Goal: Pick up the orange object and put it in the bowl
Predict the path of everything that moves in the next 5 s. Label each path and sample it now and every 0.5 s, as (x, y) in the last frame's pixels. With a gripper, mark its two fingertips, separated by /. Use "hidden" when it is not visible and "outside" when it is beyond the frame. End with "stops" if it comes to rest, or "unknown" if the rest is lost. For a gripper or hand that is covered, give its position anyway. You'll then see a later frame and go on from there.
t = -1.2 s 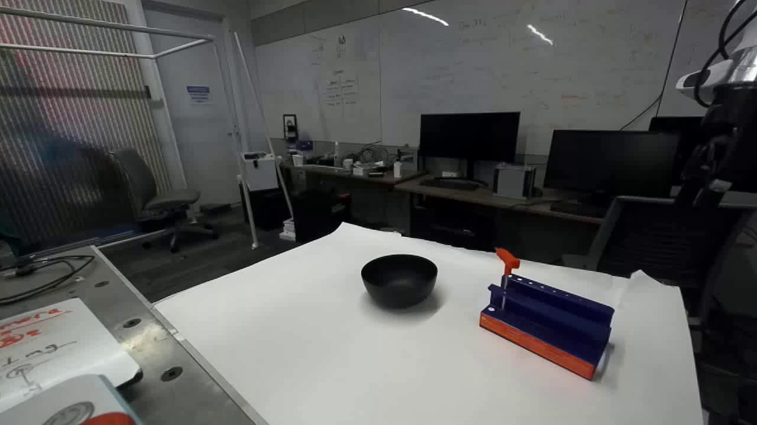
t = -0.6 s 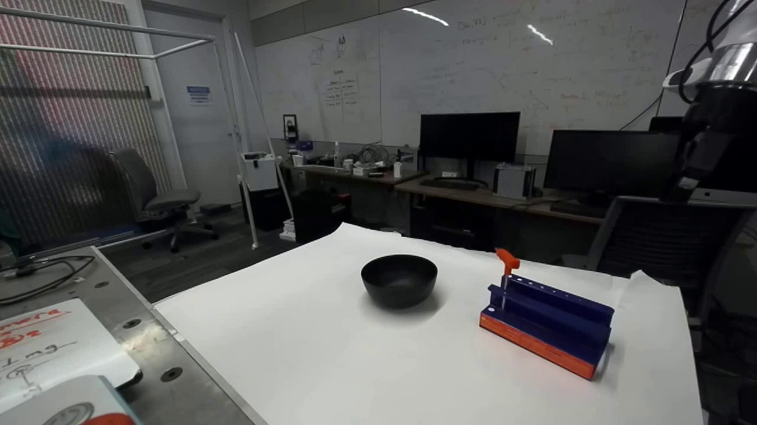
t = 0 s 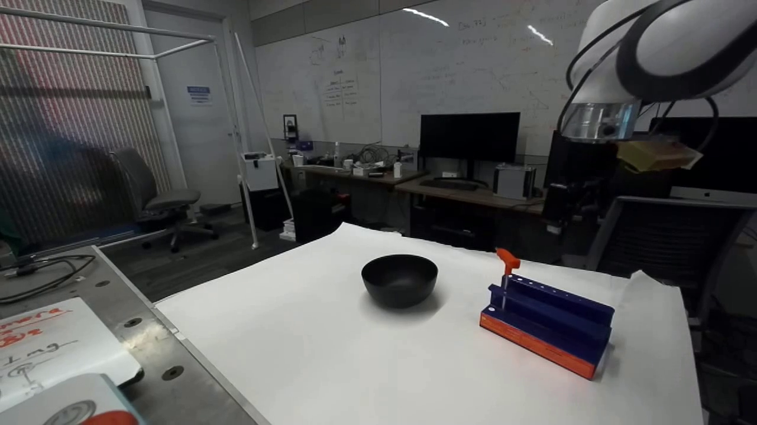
orange T-handle hex key: (507, 264) (507, 264) (506, 264) (505, 264) (505, 264) (506, 259) (508, 230) (510, 201) (487, 206) (443, 241) (420, 268)
gripper: (584, 236)/(556, 247) (553, 256)/(520, 268) (538, 254)/(503, 264) (532, 249)/(499, 259) (523, 252)/(490, 262) (516, 262)/(494, 268) (515, 255)/(506, 257) (527, 201)/(519, 203) (476, 188)/(468, 188) (424, 239)/(417, 237) (412, 261)/(406, 260)

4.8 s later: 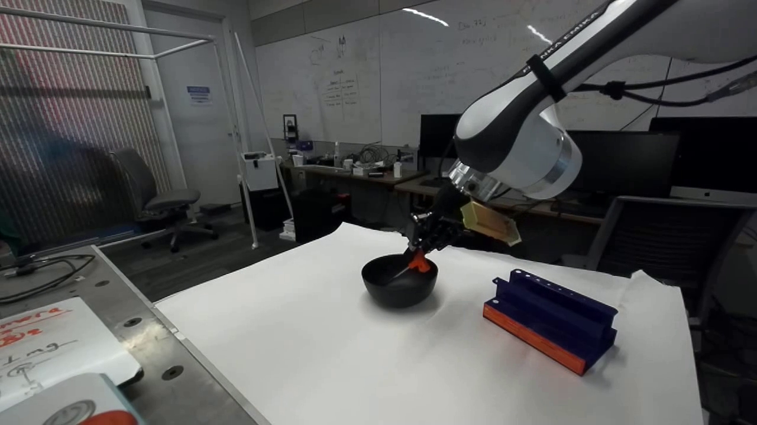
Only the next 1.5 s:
orange T-handle hex key: (416, 262) (426, 275) stops
gripper: (413, 261)/(407, 260) (421, 258)/(407, 256) (438, 255)/(412, 251) (477, 220)/(450, 217)

